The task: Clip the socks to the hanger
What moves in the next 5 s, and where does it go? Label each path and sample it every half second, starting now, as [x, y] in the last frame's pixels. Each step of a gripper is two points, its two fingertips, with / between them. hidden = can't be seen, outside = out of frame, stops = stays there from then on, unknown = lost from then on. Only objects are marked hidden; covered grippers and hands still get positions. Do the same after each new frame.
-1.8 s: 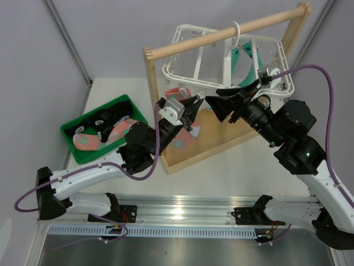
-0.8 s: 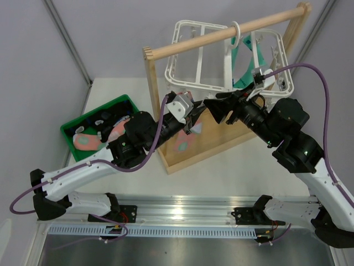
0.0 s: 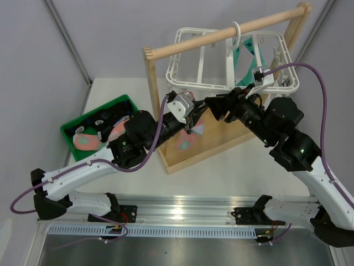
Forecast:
pink patterned sock: [189, 122] [185, 126] [187, 125] [186, 122] [184, 121] [191, 120] [192, 121] [194, 122] [195, 127] [194, 122] [194, 123]
pink patterned sock: [103, 137] [103, 137] [103, 137] [103, 137] [103, 137] [103, 137] [103, 137] [103, 137] [103, 137] [109, 136] [111, 132]
robot's left gripper: [207, 102]/[209, 105] [208, 103]/[210, 105] [209, 103]/[211, 106] [205, 105]/[215, 116] [181, 106]/[202, 121] [142, 121]/[163, 124] [112, 126]/[132, 119] [112, 122]/[129, 117] [117, 123]/[132, 119] [123, 125]/[130, 124] [126, 123]/[126, 123]
robot's right gripper: [207, 97]/[217, 95] [206, 97]/[215, 95] [208, 96]/[215, 95] [212, 93]/[217, 92] [215, 92]/[219, 92] [218, 94]/[222, 94] stops

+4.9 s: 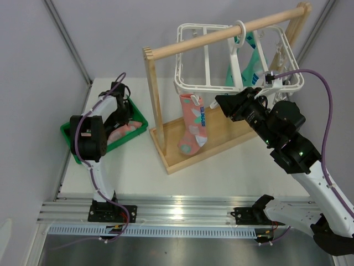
pink patterned sock: [194, 123] [195, 122] [194, 122] [193, 121] [191, 119] [189, 119] stops
pink patterned sock: [110, 135] [121, 106] [144, 134] [167, 143] [188, 132] [192, 125] [194, 124] [195, 126] [195, 126] [195, 124] [193, 123]
robot's left gripper: [127, 125]/[127, 125] [114, 92]/[114, 92] [138, 119]/[138, 119] [173, 125]/[173, 125] [186, 117]/[186, 117] [189, 109]/[189, 109] [192, 108]/[192, 108] [193, 111]/[193, 111] [194, 112]/[194, 112] [192, 109]/[192, 109] [191, 108]/[191, 108]

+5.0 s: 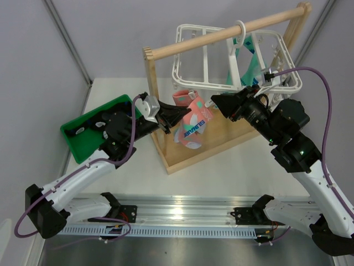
pink patterned sock: [187, 117] [186, 116] [187, 116] [188, 116] [188, 117] [188, 117] [187, 119] [189, 120] [179, 108] [169, 91] [169, 95]
pink patterned sock: [193, 123] [194, 119] [195, 118] [196, 118] [198, 120] [213, 123] [207, 127] [213, 124] [201, 113] [187, 100] [190, 106]
white plastic clip hanger: [235, 59] [235, 59] [235, 59] [235, 59] [235, 59] [235, 59] [235, 58] [235, 58] [226, 57] [217, 55] [219, 58]
robot's left gripper: [191, 108]/[191, 108] [191, 105]/[191, 105] [193, 103]/[193, 103] [193, 101]/[193, 101] [185, 94]/[193, 106] [170, 96]/[186, 111] [160, 104]/[177, 117] [161, 109]/[178, 122] [177, 108]/[196, 125] [182, 103]/[202, 119] [187, 97]/[208, 114]
robot's right gripper: [213, 96]/[217, 95] [213, 96]/[216, 95] [213, 97]/[216, 96] [210, 97]/[218, 95] [212, 102]/[228, 98] [237, 106]/[256, 101] [237, 101]/[256, 100] [237, 96]/[241, 95] [215, 101]/[218, 101] [201, 100]/[204, 99] [205, 100]/[208, 100]

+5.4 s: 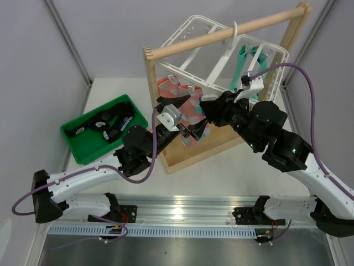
pink patterned sock: [170, 104] [173, 112] [173, 114] [173, 114] [171, 112] [170, 111] [174, 116] [177, 120] [176, 108] [175, 113] [173, 110]
pink patterned sock: [194, 115] [196, 118] [196, 119] [192, 119] [190, 120] [191, 122] [196, 124] [200, 125] [187, 114] [196, 123] [192, 118]
robot's left gripper: [191, 96]/[211, 114] [196, 98]/[216, 117] [190, 87]/[213, 99] [179, 84]/[202, 93] [175, 84]/[199, 92] [172, 88]/[195, 99] [184, 96]/[204, 111] [178, 88]/[201, 97] [176, 88]/[199, 95] stops
robot's right gripper: [202, 102]/[209, 101] [206, 103]/[215, 101] [227, 102]/[237, 100] [247, 98]/[259, 97] [239, 97]/[251, 96] [222, 99]/[234, 96] [212, 99]/[225, 96] [217, 98]/[230, 95] [226, 103]/[238, 100] [211, 108]/[224, 104] [215, 102]/[228, 99]

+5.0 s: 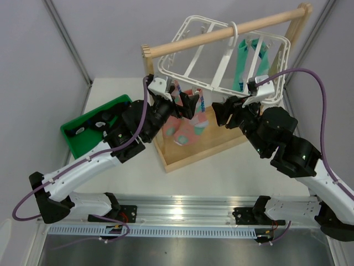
robot's left gripper: [175, 87]/[197, 94] [172, 85]/[195, 93] [169, 85]/[191, 93] [172, 91]/[191, 105] [194, 105]/[208, 126] [202, 102]/[216, 116] [209, 100]/[213, 105] [213, 103]/[215, 106] [215, 105]/[217, 108] [217, 105]/[218, 108] [218, 106]/[220, 109]
robot's right gripper: [215, 102]/[228, 99] [216, 100]/[225, 99] [221, 97]/[221, 97] [216, 96]/[216, 96] [212, 97]/[212, 97] [212, 98]/[212, 98] [211, 98]/[211, 98] [217, 98]/[226, 97] [217, 99]/[228, 99] [216, 99]/[227, 99] [215, 100]/[225, 100]

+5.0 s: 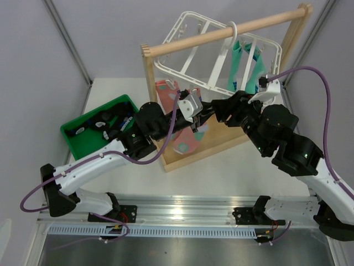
black patterned sock: [93, 121] [93, 121] [93, 121] [93, 121] [93, 121] [93, 121] [93, 121] [93, 121] [93, 121] [103, 118] [113, 114]
robot's left gripper: [218, 106]/[220, 109] [218, 106]/[220, 109] [215, 108]/[220, 118] [191, 105]/[207, 124] [139, 118]/[159, 122] [112, 124]/[130, 116] [118, 113]/[134, 107] [120, 111]/[130, 108] [121, 109]/[128, 107] [122, 112]/[122, 112] [124, 107]/[124, 107]

